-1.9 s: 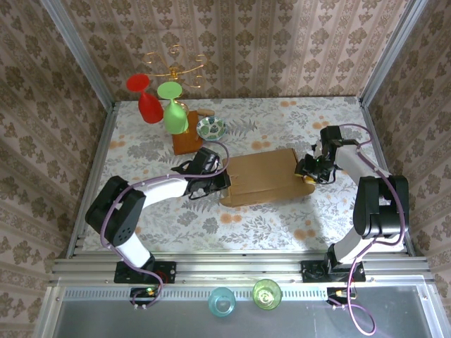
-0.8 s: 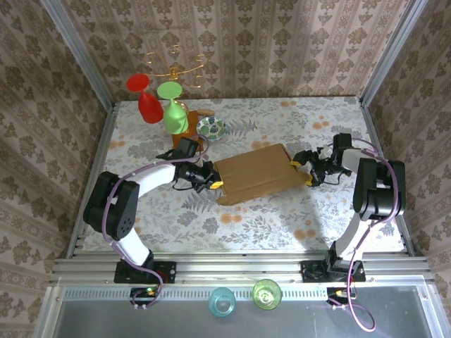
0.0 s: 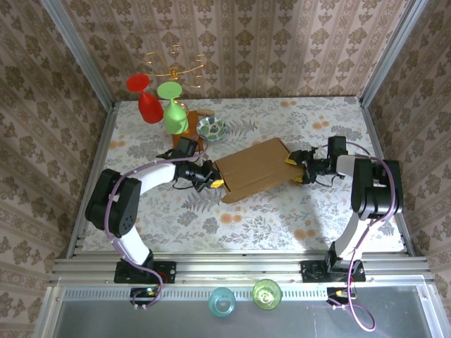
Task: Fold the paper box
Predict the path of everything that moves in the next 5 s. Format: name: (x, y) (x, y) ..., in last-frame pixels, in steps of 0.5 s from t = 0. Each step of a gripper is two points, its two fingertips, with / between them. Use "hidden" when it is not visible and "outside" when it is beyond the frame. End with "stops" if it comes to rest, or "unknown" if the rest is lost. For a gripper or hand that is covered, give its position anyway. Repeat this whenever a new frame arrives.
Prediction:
brown cardboard box: (256, 170) (259, 163) (263, 168) (267, 173) (267, 173) (268, 173) (268, 172) (269, 170) (266, 167) (255, 169) (246, 171)
robot's left gripper: (222, 182)/(223, 182) (215, 172)/(220, 166) (217, 156)/(230, 164) (223, 176)/(229, 205) (227, 168)/(234, 194) (233, 169)/(239, 189) (235, 174)/(239, 189) (236, 174)/(239, 187) (232, 171)/(236, 181) (222, 176)/(225, 186) (209, 174)/(213, 182)
robot's right gripper: (285, 161)/(290, 174) (289, 156)/(292, 167) (293, 161)/(296, 172) (297, 162)/(301, 173) (298, 163)/(301, 174) (297, 164)/(300, 174) (297, 162)/(300, 173) (297, 156)/(301, 173) (299, 137)/(305, 161) (303, 131)/(315, 142) (283, 150)/(299, 150)

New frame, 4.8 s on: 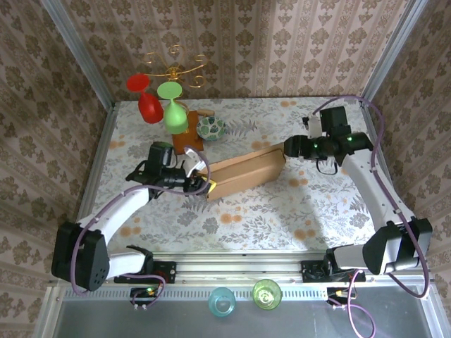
robot's left gripper: (211, 175)/(215, 184) (209, 174)/(213, 182) (210, 173)/(213, 181) (210, 172)/(213, 180) (210, 173)/(213, 180) (210, 172)/(213, 179) (210, 172)/(213, 179) (210, 171)/(214, 178) (209, 169)/(214, 176) (206, 159)/(213, 167) (196, 152)/(206, 160)
robot's right gripper: (286, 148)/(301, 150) (277, 150)/(292, 149) (276, 150)/(288, 149) (283, 138)/(296, 136) (280, 144)/(289, 141) (282, 143)/(285, 142) (282, 143)/(282, 143) (283, 146)/(283, 146) stops

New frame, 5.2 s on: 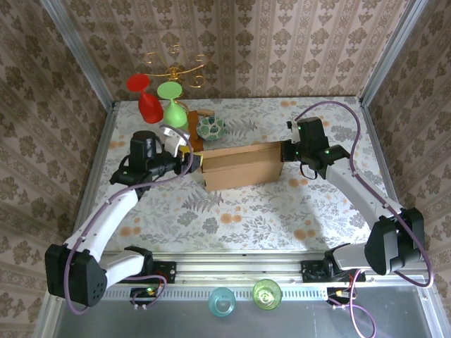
robot's left gripper: (193, 150)/(202, 156) (195, 154)/(200, 158) (196, 149)/(201, 154) (190, 140)/(201, 149) (191, 141)/(200, 150) (203, 141)/(208, 146) (202, 145)/(203, 147) (198, 148)/(201, 151) (198, 150)/(199, 151) (200, 149)/(200, 149) (203, 148)/(203, 148)

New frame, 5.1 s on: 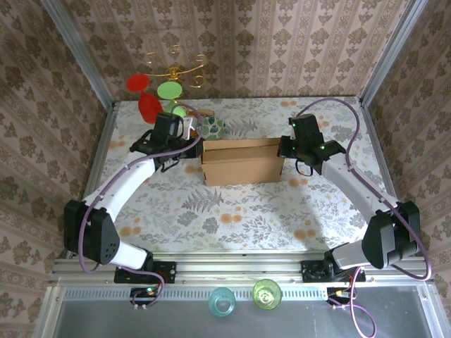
robot's left gripper: (203, 147)/(203, 147) (203, 148)/(205, 148) (202, 154)/(206, 154) (201, 159)/(205, 160) (201, 160)/(203, 160) (202, 159)/(203, 159) (202, 158)/(203, 158) (201, 158)/(204, 158) (195, 161)/(202, 159) (195, 158)/(199, 157) (200, 158)/(204, 157)

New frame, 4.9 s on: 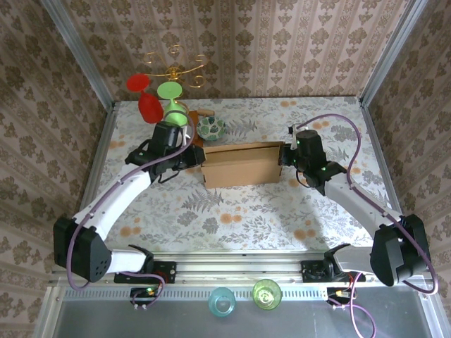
robot's left gripper: (199, 157)/(204, 156) (200, 157)/(201, 157) (201, 159)/(202, 159) (201, 160)/(201, 160) (201, 160)/(201, 160) (201, 160)/(201, 160) (201, 159)/(201, 159) (201, 159)/(201, 159) (197, 164)/(205, 162) (189, 161)/(198, 155) (197, 163)/(204, 158)
robot's right gripper: (282, 148)/(282, 148) (282, 148)/(282, 148) (282, 148)/(282, 148) (281, 151)/(283, 151) (277, 157)/(289, 159) (289, 145)/(300, 153) (283, 145)/(290, 156) (283, 155)/(288, 163) stops

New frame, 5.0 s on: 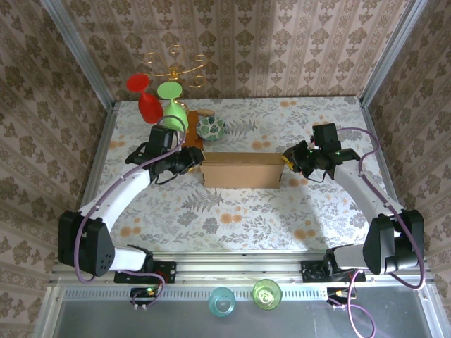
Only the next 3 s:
robot's left gripper: (197, 163)/(204, 158) (201, 161)/(202, 160) (203, 171)/(205, 171) (200, 198)/(204, 197) (151, 180)/(174, 169) (127, 190)/(152, 187) (131, 173)/(156, 171)
robot's right gripper: (283, 158)/(285, 161) (283, 157)/(284, 158) (287, 166)/(288, 168) (288, 189)/(292, 192) (311, 153)/(334, 167) (314, 168)/(340, 174) (305, 160)/(329, 162)

